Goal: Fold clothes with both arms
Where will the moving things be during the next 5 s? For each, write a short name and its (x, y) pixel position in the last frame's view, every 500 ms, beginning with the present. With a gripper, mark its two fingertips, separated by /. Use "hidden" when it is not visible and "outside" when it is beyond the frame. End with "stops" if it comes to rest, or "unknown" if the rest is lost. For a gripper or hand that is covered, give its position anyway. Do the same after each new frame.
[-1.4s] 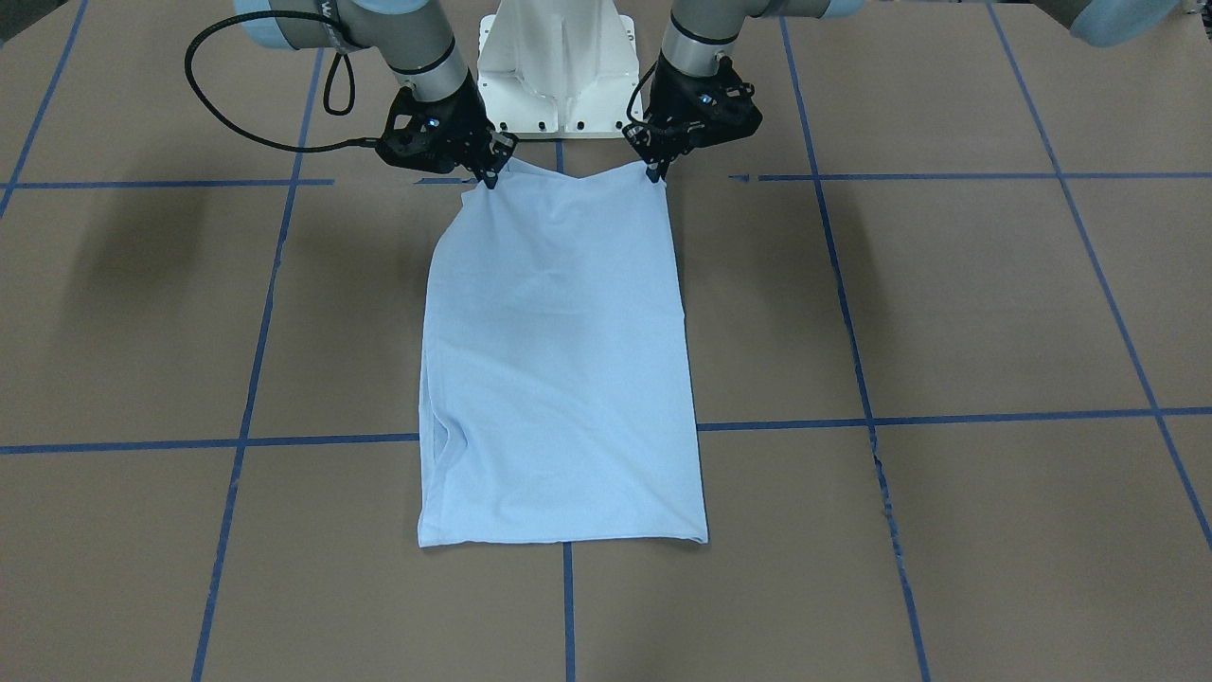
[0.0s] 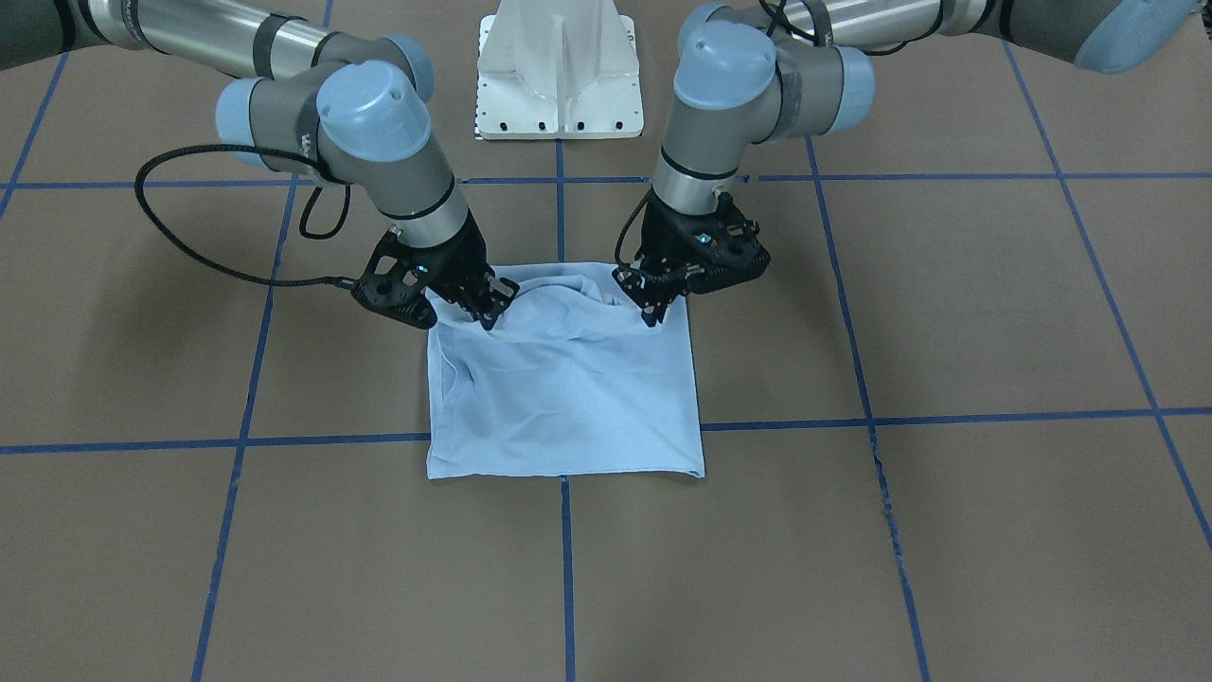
light blue shirt: (564, 379) (559, 402) (557, 411) stops
robot's left gripper: (652, 324)/(650, 324) (710, 464)/(700, 468) (749, 476)/(688, 496) (859, 472)/(788, 483) (1163, 452)/(1077, 446) outside outside outside outside stops
robot's right gripper: (490, 318)/(487, 317) (473, 451)/(465, 448) (473, 498)/(417, 473) (426, 488)/(353, 468) (147, 492)/(52, 494) outside outside outside outside outside outside

